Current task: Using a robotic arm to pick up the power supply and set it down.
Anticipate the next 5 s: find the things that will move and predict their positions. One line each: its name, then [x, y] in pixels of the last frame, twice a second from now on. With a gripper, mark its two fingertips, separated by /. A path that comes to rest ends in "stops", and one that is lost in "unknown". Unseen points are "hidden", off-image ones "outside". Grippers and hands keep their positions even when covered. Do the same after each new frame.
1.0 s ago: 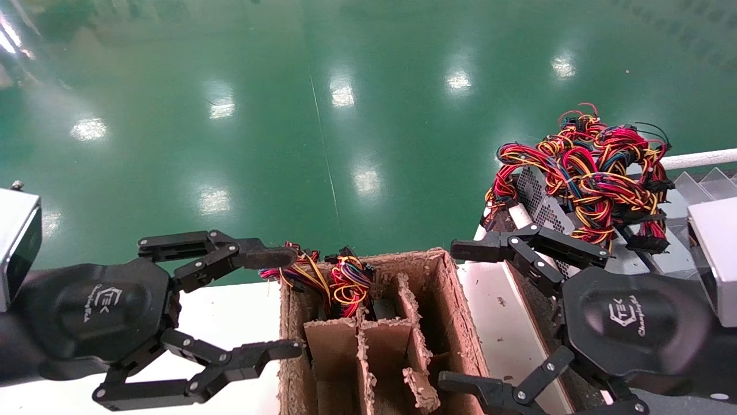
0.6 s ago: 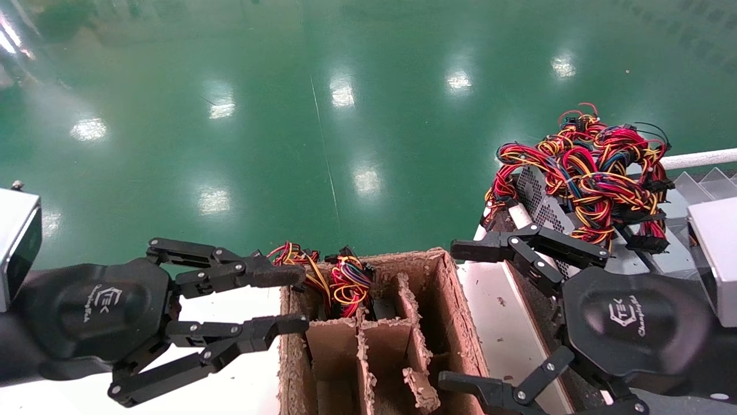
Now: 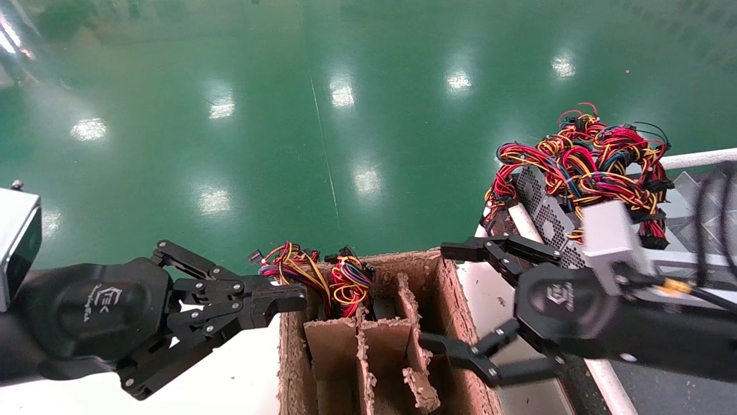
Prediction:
gray power supply with colored cables: [367, 303] [367, 303] [367, 303] [367, 303] [378, 287] [403, 245] [514, 141] [648, 25] hidden [725, 251] [719, 245]
robot's left gripper: [306, 306]/[306, 293] [306, 304]/[306, 295] [304, 320]/[304, 280] [293, 350]/[294, 258] [282, 369]/[285, 246] stops
robot's right gripper: [421, 338]/[437, 267] [384, 322]/[404, 269] [354, 314]/[372, 273] [350, 296]/[361, 274] [359, 270]/[363, 263] [400, 194]/[404, 190] outside outside outside outside outside

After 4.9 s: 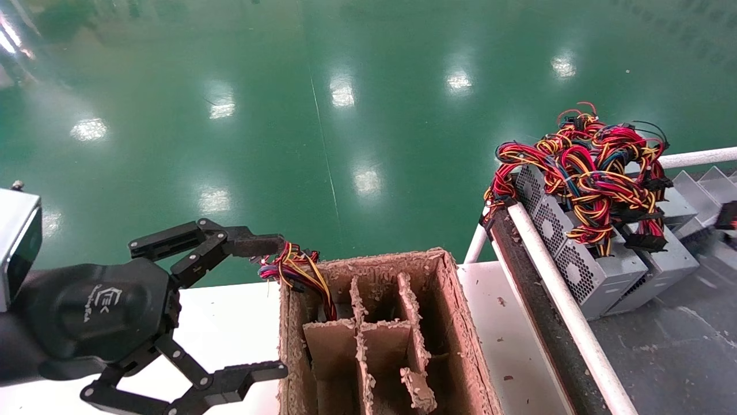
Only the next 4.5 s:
gray power supply with colored cables: [722, 243] [708, 250] [710, 270] [706, 262] [698, 244] [690, 240] [686, 241] stops
robot's right gripper: outside outside outside outside outside [736, 155]/outside [682, 171]/[711, 146] [592, 214]/[623, 172] [525, 260]/[548, 202] [470, 325]/[482, 243]

